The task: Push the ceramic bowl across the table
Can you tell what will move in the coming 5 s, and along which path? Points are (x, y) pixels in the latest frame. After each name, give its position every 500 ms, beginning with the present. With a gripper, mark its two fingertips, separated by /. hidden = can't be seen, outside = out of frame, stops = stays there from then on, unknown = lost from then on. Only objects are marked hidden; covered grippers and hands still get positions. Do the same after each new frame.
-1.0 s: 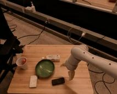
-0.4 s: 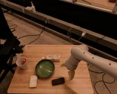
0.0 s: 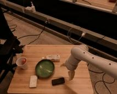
green ceramic bowl: (45, 69) (45, 69) (45, 69) (45, 69) (45, 69) (45, 69) (45, 69) (45, 69) (45, 69) (39, 67) (34, 65)
plastic cup with red contents: (22, 63) (22, 63) (22, 63) (22, 63) (22, 63) (22, 63) (22, 63) (22, 63) (22, 63) (22, 63) (19, 63)
robot's right gripper: (70, 80)/(62, 67) (69, 80)/(62, 67) (67, 76)/(63, 71) (66, 70)/(66, 70) (66, 69)/(66, 68) (65, 71)/(65, 70) (63, 70)/(63, 69) (61, 71)/(60, 71) (57, 72)/(57, 71) (48, 73)/(48, 72) (42, 72)/(41, 71)

